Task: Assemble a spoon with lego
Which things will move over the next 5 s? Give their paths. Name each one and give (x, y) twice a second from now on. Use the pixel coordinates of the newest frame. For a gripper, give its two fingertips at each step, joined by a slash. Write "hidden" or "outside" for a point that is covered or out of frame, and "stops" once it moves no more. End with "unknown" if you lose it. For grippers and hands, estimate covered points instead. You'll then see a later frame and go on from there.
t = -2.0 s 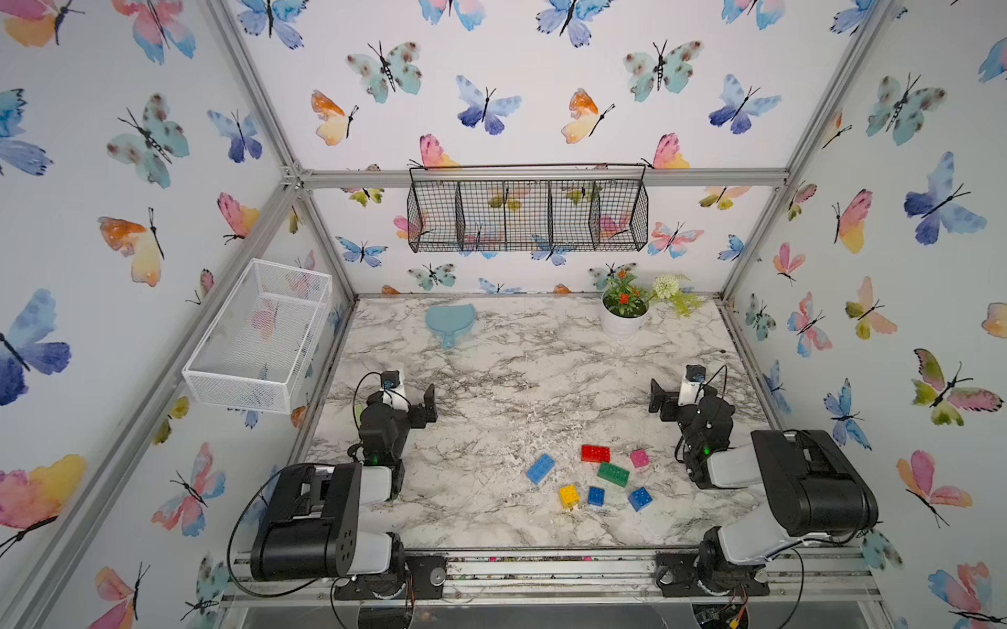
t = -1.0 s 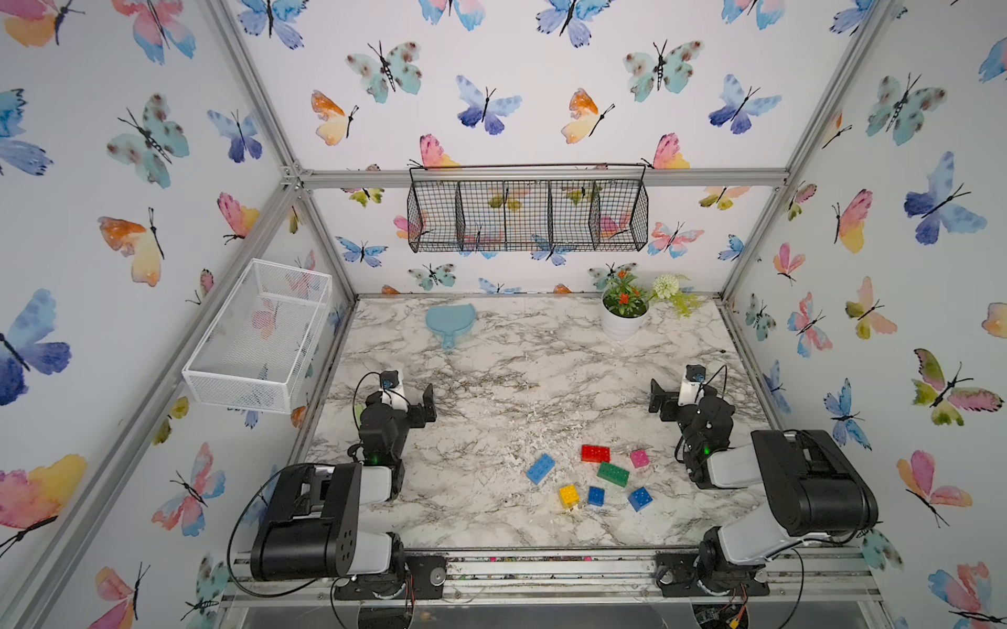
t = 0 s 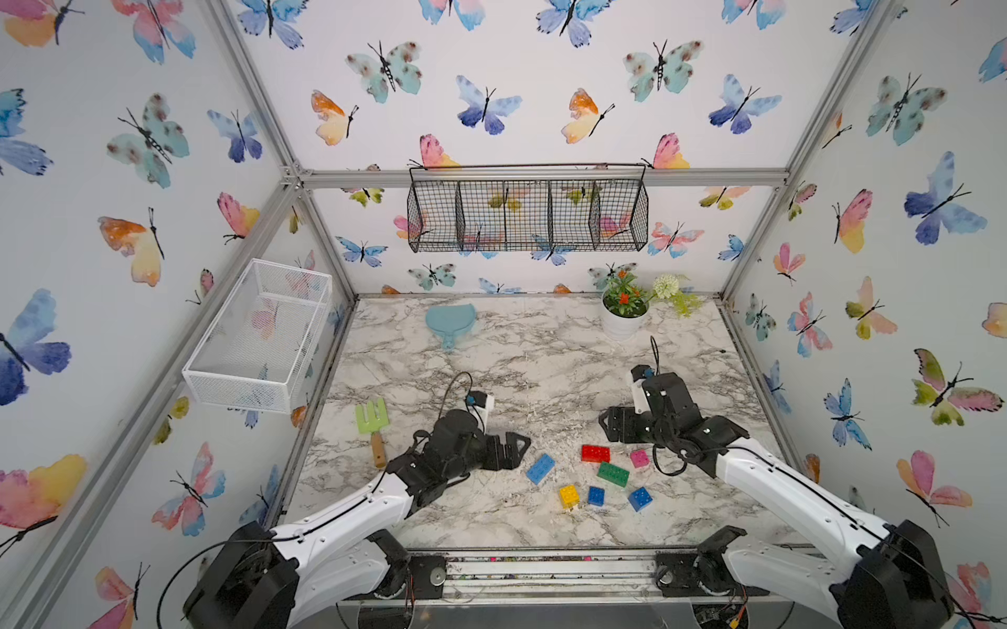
left gripper: (530, 440)/(521, 458) (562, 503)/(548, 524) (570, 520)/(552, 539) (577, 522)/(562, 539) (574, 508)/(560, 522) (570, 497)/(555, 509) (563, 482)/(546, 503) (549, 468)/(531, 497) (515, 459)/(503, 492) stops
right gripper: (599, 417)/(607, 434) (620, 461)/(626, 480) (628, 476)/(632, 498) (626, 481)/(634, 502) (626, 487)/(634, 505) (623, 489)/(632, 508) (617, 472)/(626, 490) (602, 462)/(610, 481) (561, 480)/(570, 497) stops

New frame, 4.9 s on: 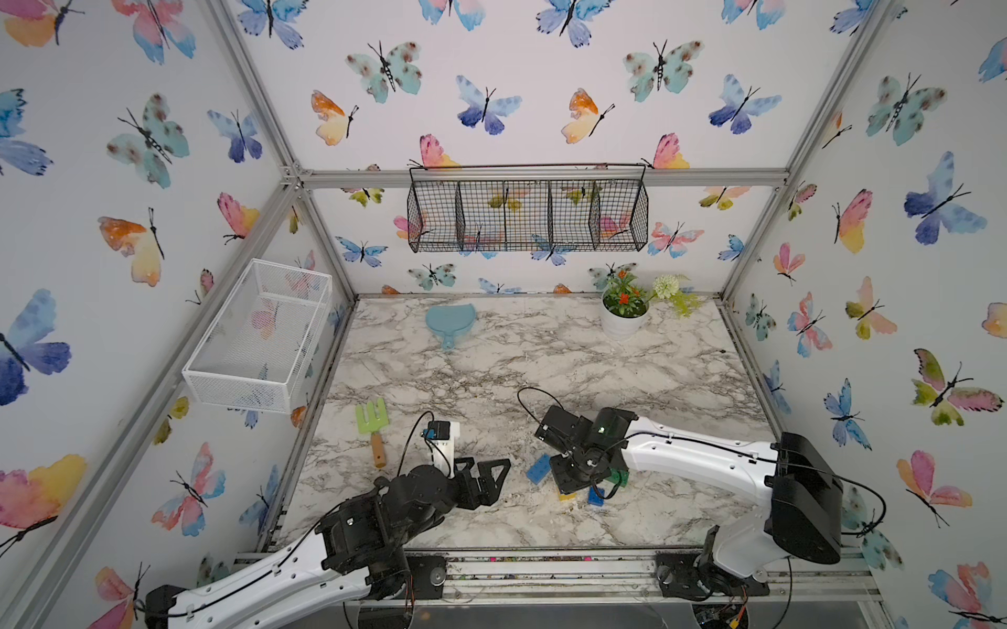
long light blue lego brick: (540, 469) (540, 469) (540, 469) (540, 469) (540, 469) hidden (540, 469) (540, 469) (540, 469) (538, 467) (522, 454)
left gripper: (510, 462)/(497, 495) (508, 462)/(496, 497) (507, 464)/(494, 498) (505, 464)/(492, 500) (504, 465)/(490, 501) (506, 467)/(493, 502) (529, 482)/(517, 508) (536, 491)/(527, 512) (542, 480)/(534, 496) (542, 465)/(532, 482) (526, 449)/(517, 466)
right gripper: (555, 480)/(566, 492) (554, 480)/(566, 492) (551, 478)/(564, 491) (547, 477)/(562, 487) (545, 475)/(560, 485) (532, 469)/(543, 484) (551, 433)/(559, 455) (567, 423)/(575, 446) (573, 429)/(581, 450) stops

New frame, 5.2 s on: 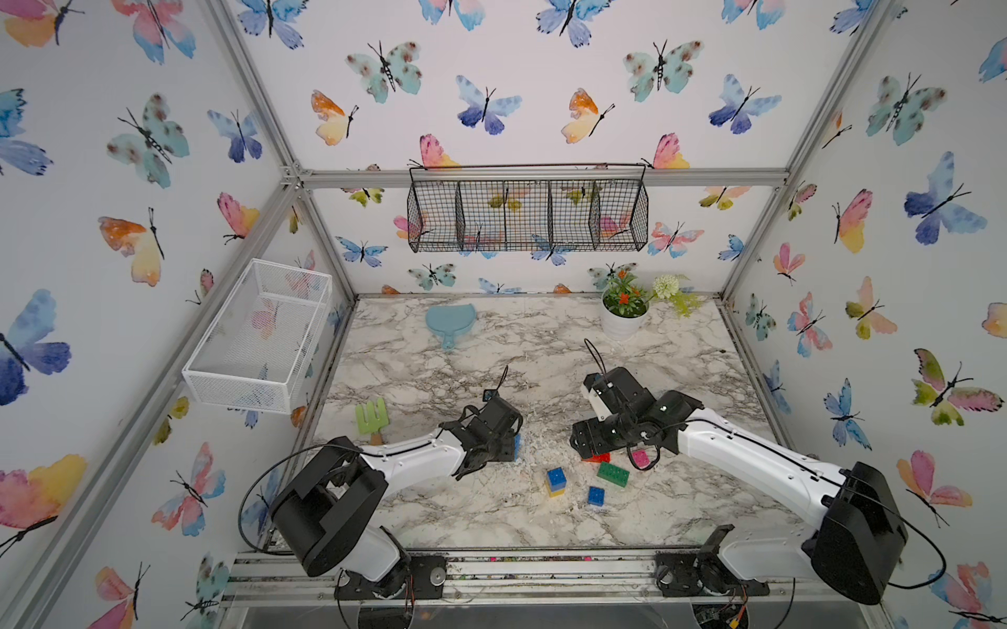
left gripper: (518, 442)/(510, 459) (516, 442)/(511, 459) (522, 450)/(518, 467) (517, 446)/(512, 462) (516, 436)/(512, 452) (524, 426)/(521, 442) (523, 425)/(520, 440) (520, 425)/(517, 440) (516, 426)/(513, 442) (510, 431)/(507, 448) (503, 428)/(500, 446)
right gripper: (571, 436)/(581, 458) (576, 438)/(587, 458) (579, 438)/(590, 459) (579, 441)/(590, 460) (578, 443)/(591, 462) (578, 446)/(591, 464) (577, 450)/(593, 468) (577, 455)/(595, 472) (575, 459)/(594, 476) (564, 467)/(585, 482) (541, 472)/(557, 488)

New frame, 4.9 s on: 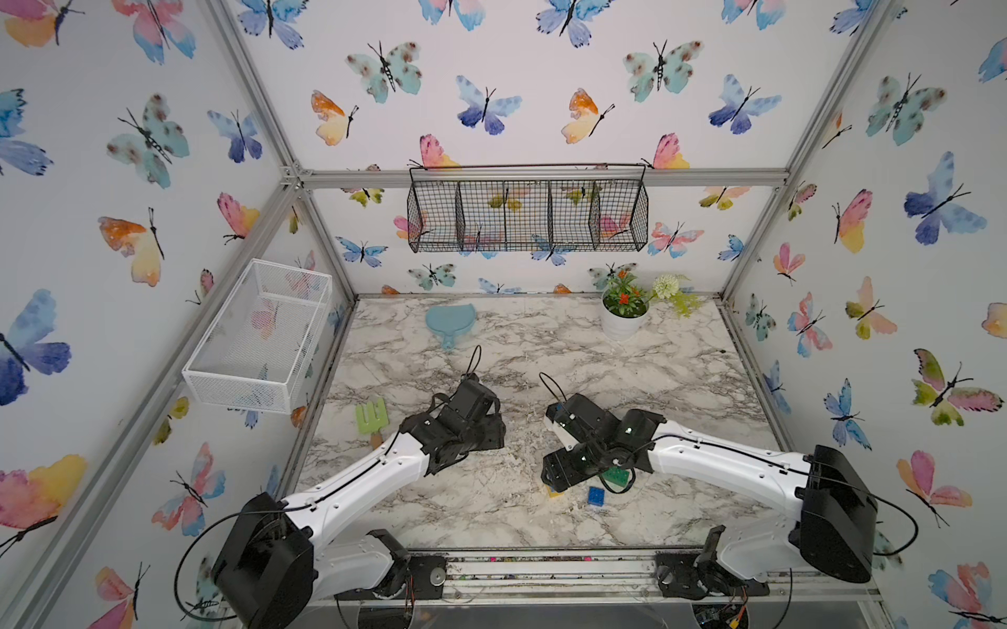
yellow lego brick: (555, 484) (548, 471) (540, 458) (544, 425) stops
small blue lego brick: (555, 478) hidden hidden (544, 418) stops
left gripper: (504, 428)/(500, 445) (501, 431)/(498, 449) (499, 434)/(496, 453) (494, 436)/(489, 456) (494, 437)/(489, 458) (510, 430)/(504, 451) (549, 426)/(543, 445) (565, 401)/(544, 409) stops
right gripper: (543, 475)/(559, 491) (535, 462)/(548, 477) (527, 448)/(538, 464) (529, 417)/(559, 423) (535, 412)/(563, 418) (535, 405)/(564, 404) (588, 366)/(593, 385) (595, 392)/(604, 406) (596, 399)/(607, 414) stops

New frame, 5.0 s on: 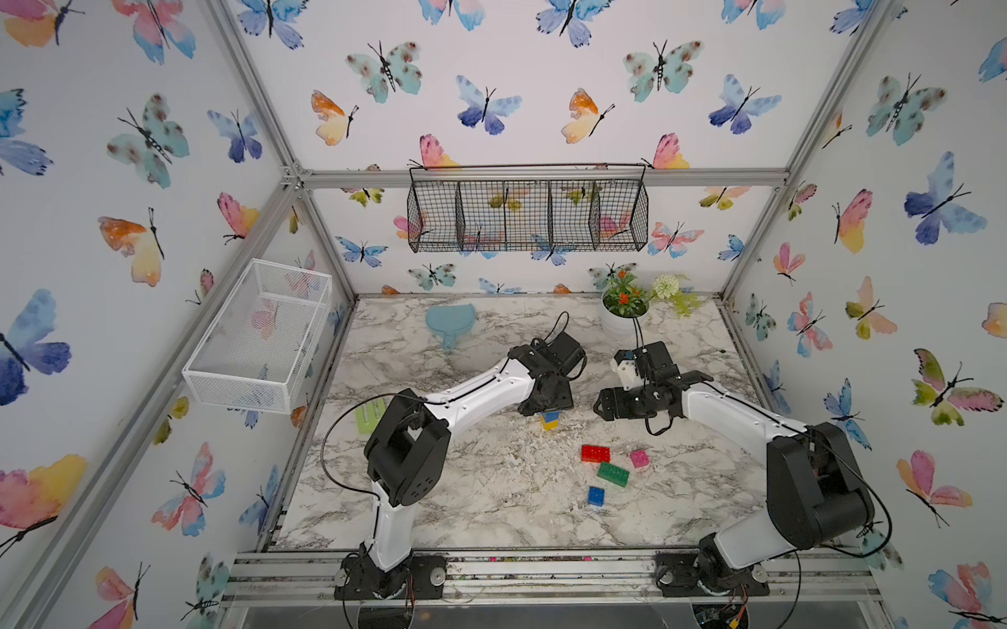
right gripper: (593, 406)/(607, 420) (587, 410)/(603, 421) (578, 416)/(594, 425) (570, 421)/(586, 428) (563, 423)/(578, 430) (557, 423)/(572, 431) (562, 428)/(578, 434) (572, 429)/(588, 435) (577, 429)/(593, 436) stops

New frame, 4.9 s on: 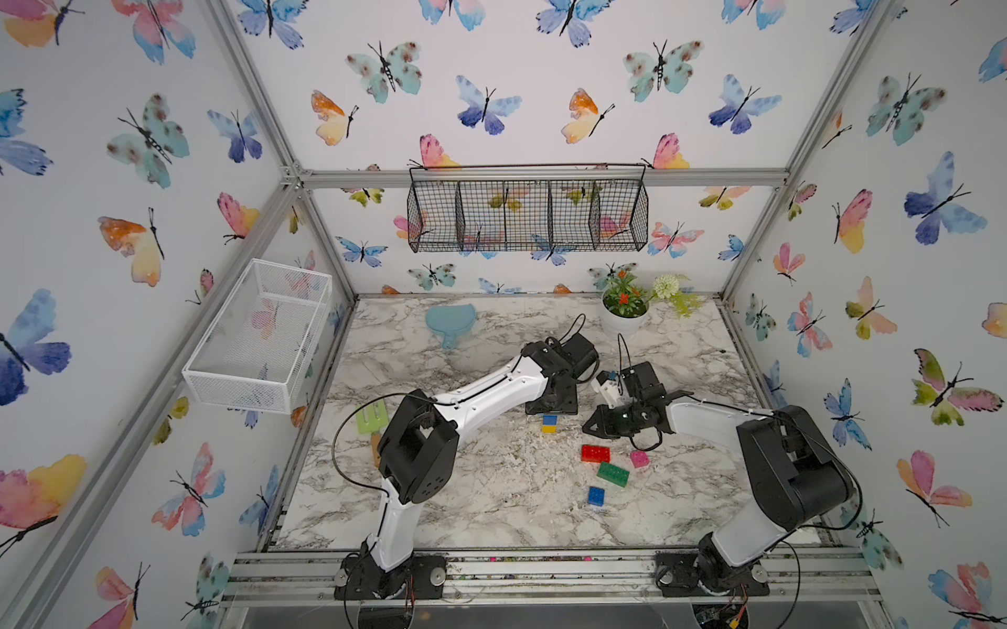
left gripper: (573, 410)/(540, 412) (573, 413)/(538, 413) (573, 415)/(538, 415) (572, 417)/(538, 418) (571, 419)/(538, 420) (568, 422)/(535, 423) (568, 424)/(535, 422) (563, 428)/(529, 423) (559, 428)/(524, 427) stops

